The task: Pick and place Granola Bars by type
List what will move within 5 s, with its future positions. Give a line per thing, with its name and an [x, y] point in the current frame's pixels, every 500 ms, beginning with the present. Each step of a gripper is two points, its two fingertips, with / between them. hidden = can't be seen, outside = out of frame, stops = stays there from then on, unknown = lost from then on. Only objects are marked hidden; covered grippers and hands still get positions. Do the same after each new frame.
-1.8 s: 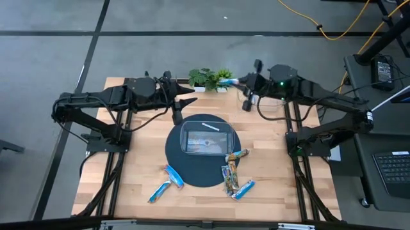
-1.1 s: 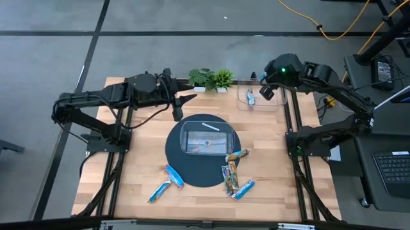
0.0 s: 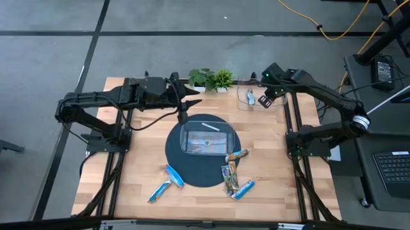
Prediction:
robot's left gripper: [200, 93]/[201, 100] [200, 92]/[202, 98] [200, 92]/[202, 98] [200, 92]/[202, 98] [199, 93]/[201, 99] [182, 121]/[182, 126] [169, 147]/[168, 152] [166, 160]/[165, 166] [172, 163]/[168, 174] [174, 166]/[170, 176] [172, 168]/[170, 175]
robot's right gripper: [268, 95]/[269, 93] [266, 95]/[268, 94] [262, 94]/[263, 93] [258, 95]/[262, 91] [256, 92]/[261, 86] [244, 99]/[244, 92] [242, 113]/[241, 106] stops

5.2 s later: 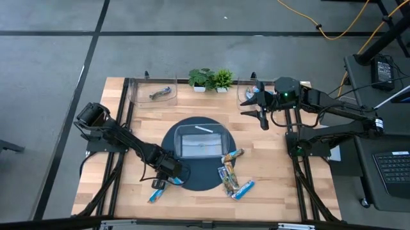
blue granola bar: [174, 178] [175, 177] [187, 141] [189, 137] [190, 135] [194, 126] [198, 113] [202, 99] [207, 97] [211, 98] [212, 98]
robot's left gripper: [169, 173]/[168, 177] [169, 171]/[169, 172] [182, 139]/[182, 140] [185, 135]/[186, 136] [186, 133]/[186, 134] [189, 124]/[190, 125] [197, 105]/[198, 106] [199, 96]/[199, 97] [208, 93]/[208, 94] [212, 94]/[212, 95] [212, 90]/[212, 90]
robot's right gripper: [241, 113]/[240, 106] [241, 113]/[241, 106] [241, 113]/[241, 105] [241, 113]/[241, 106] [242, 114]/[241, 106] [242, 114]/[241, 106] [232, 106]/[232, 97] [221, 103]/[221, 85] [216, 102]/[215, 83] [215, 106]/[213, 90] [215, 111]/[213, 96]

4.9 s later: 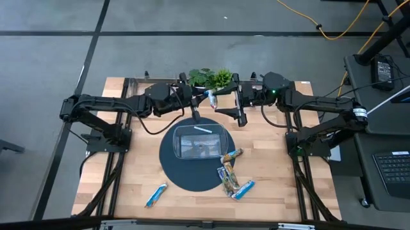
blue granola bar: [212, 99] [213, 93] [215, 91] [217, 89] [224, 80] [238, 79] [244, 86] [250, 94] [254, 99] stops
robot's left gripper: [212, 90]/[212, 91] [212, 86]/[212, 87] [212, 86]/[212, 87] [212, 87]/[212, 89] [192, 86]/[194, 93] [190, 88]/[193, 95] [195, 89]/[198, 96] [195, 87]/[198, 93] [196, 85]/[199, 91] [197, 89]/[200, 95] [198, 90]/[200, 96]
robot's right gripper: [215, 111]/[213, 95] [212, 103]/[214, 87] [212, 100]/[215, 86] [214, 92]/[215, 90] [226, 82]/[227, 80] [242, 78]/[243, 77] [263, 82]/[264, 80] [266, 92]/[267, 91] [260, 96]/[261, 95] [258, 99]/[260, 97] [258, 99]/[261, 97]

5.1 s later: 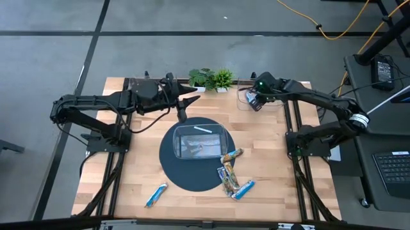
blue and brown granola bar: [156, 195] [156, 195] [156, 195] [156, 195] [156, 195] [156, 195] [155, 196] [154, 196] [159, 178] [165, 154] [167, 144]
robot's left gripper: [198, 90]/[200, 96] [196, 93]/[199, 99] [194, 114]/[194, 120] [165, 160]/[165, 164] [155, 179]/[157, 183] [157, 184]/[162, 192] [160, 187]/[166, 195] [161, 191]/[161, 192] [177, 168]/[178, 168] [171, 142]/[171, 142] [168, 138]/[168, 139]
robot's right gripper: [258, 98]/[261, 95] [257, 87]/[260, 84] [246, 94]/[247, 89] [241, 94]/[242, 89] [242, 94]/[242, 88] [241, 94]/[242, 89] [241, 95]/[242, 90] [241, 96]/[242, 90] [241, 96]/[242, 90] [241, 97]/[242, 92] [242, 99]/[242, 94]

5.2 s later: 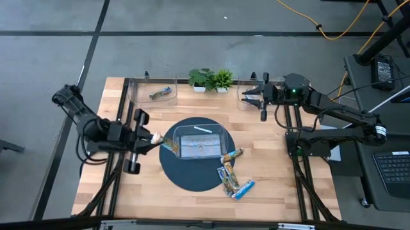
blue and brown granola bar: [167, 143] [170, 136] [178, 130] [187, 129] [195, 128] [199, 127] [196, 131] [198, 136] [198, 138] stops
robot's left gripper: [164, 140]/[164, 140] [168, 134]/[168, 134] [178, 128]/[178, 128] [188, 117]/[188, 117] [206, 125]/[206, 125] [204, 122]/[204, 122] [199, 134]/[199, 134] [204, 137]/[204, 137] [204, 143]/[204, 143] [206, 139]/[206, 144] [206, 119]/[206, 126]

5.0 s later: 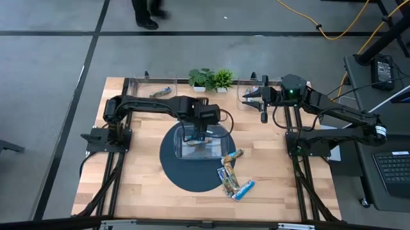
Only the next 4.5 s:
brown granola bar: [233, 157] [233, 157] [233, 157] [233, 157] [233, 157] [233, 157] [233, 157] [234, 155] [240, 146] [247, 136]
robot's left gripper: [206, 119]/[206, 126] [205, 101]/[207, 107] [196, 84]/[199, 90] [195, 83]/[199, 90] [196, 85]/[199, 91] stops
robot's right gripper: [242, 102]/[243, 97] [243, 113]/[243, 107] [258, 137]/[253, 122] [255, 150]/[249, 136] [246, 154]/[240, 141] [244, 157]/[239, 145] [242, 157]/[239, 146] [242, 152]/[242, 150] [257, 143]/[257, 142] [256, 135]/[256, 134]

